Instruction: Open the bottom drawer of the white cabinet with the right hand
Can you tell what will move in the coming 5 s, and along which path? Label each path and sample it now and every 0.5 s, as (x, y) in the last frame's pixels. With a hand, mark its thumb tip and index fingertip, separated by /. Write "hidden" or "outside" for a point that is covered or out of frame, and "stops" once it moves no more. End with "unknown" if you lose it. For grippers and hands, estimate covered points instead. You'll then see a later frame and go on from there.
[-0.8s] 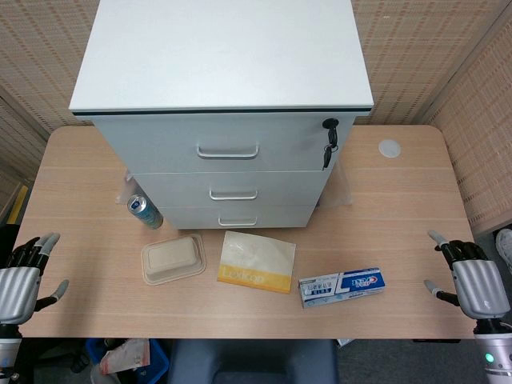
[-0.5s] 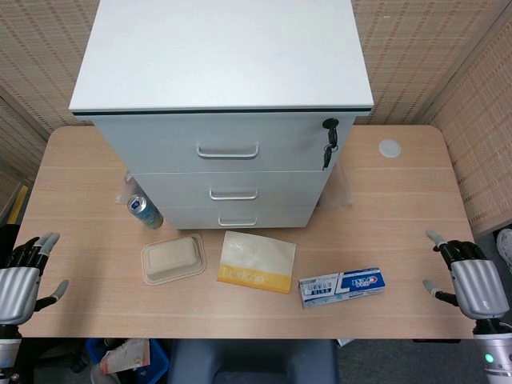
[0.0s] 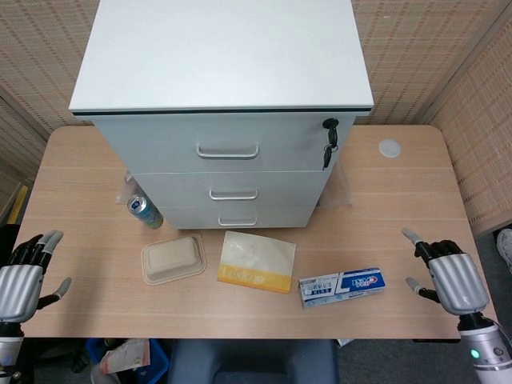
white drawer with handle: (237, 216) (237, 216) (237, 216) (237, 216) (237, 216) (237, 216) (237, 216) (237, 216) (237, 219) (237, 227) (237, 239)
left robot hand: (70, 279)/(62, 233) (73, 279)/(66, 232) (75, 278)/(69, 232) (76, 278)/(71, 231) (77, 278)/(71, 231) (77, 277)/(72, 231) (77, 277)/(72, 230) (77, 277)/(72, 230) (78, 277)/(73, 230) stops
right robot hand: (407, 279)/(403, 230) (363, 273)/(349, 233) (324, 266)/(300, 233) (296, 260)/(265, 230) (280, 258)/(245, 229) (276, 254)/(241, 224) (272, 249)/(240, 219) (272, 249)/(241, 220) (275, 255)/(243, 226) (282, 269)/(249, 243) (290, 290)/(254, 267)

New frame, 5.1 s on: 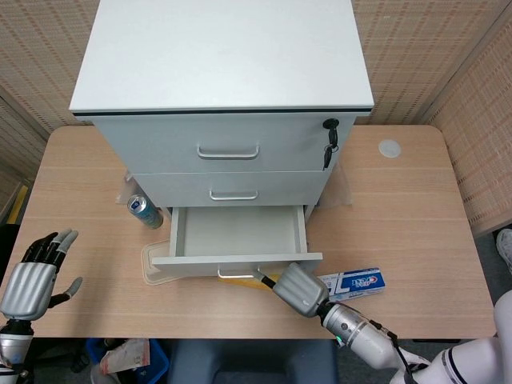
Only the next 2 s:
right robot hand: (290, 294)/(254, 273) (293, 311)/(253, 293) (294, 314)/(252, 296) (347, 292)/(313, 252) (400, 276)/(379, 231)

